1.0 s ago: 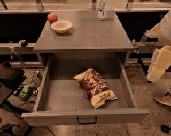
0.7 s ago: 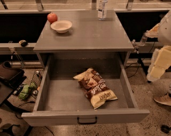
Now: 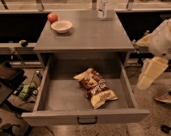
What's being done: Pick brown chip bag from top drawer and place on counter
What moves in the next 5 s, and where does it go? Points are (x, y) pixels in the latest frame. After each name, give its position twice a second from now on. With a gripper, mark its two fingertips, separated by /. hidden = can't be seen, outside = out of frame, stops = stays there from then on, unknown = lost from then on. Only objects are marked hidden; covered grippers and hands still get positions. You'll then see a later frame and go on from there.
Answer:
brown chip bag: (95, 88) (95, 88) (95, 88) (95, 88) (96, 88) (96, 87) (96, 87) (98, 83) (104, 71) (106, 52) (111, 34)
robot gripper: (141, 87)/(136, 43) (110, 95)/(108, 59) (88, 97)/(87, 72) (92, 98)/(91, 78) (95, 98)/(95, 82) (96, 96)/(96, 86) (97, 94)/(97, 89) (99, 89)/(99, 85) (104, 75)/(104, 71) (105, 55)/(105, 51) (110, 38)/(110, 34)

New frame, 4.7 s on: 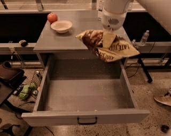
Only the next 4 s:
brown chip bag: (107, 45) (113, 29) (119, 13) (125, 18) (117, 26) (108, 32) (105, 33) stops
robot gripper: (106, 49)/(106, 44) (112, 32)/(112, 28) (118, 16)/(118, 12) (122, 22)/(121, 18) (115, 29)/(115, 25) (106, 35)/(105, 31) (104, 36)/(103, 32) (103, 36)/(102, 29) (101, 37)/(100, 23)

